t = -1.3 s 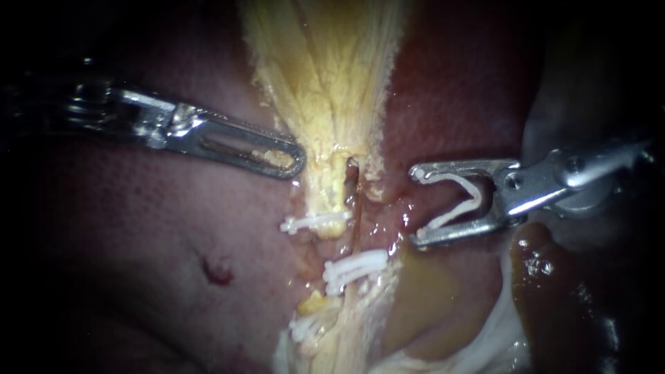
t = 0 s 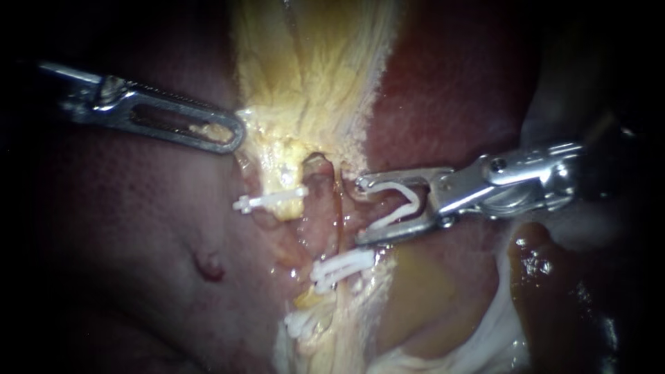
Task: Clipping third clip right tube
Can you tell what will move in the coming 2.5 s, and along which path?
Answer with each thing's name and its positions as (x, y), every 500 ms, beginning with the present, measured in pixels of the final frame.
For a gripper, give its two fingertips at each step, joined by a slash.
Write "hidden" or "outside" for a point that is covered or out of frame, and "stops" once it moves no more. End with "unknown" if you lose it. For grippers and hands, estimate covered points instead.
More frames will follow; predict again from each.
white surgical clip: (389, 207) (360, 200) (347, 205) (350, 211) (351, 208) (353, 201)
right gripper: (356, 182)/(355, 242) (329, 176)/(326, 228) (310, 184)/(313, 234) (309, 190)/(316, 241) (307, 192)/(314, 234) (306, 198)/(310, 213)

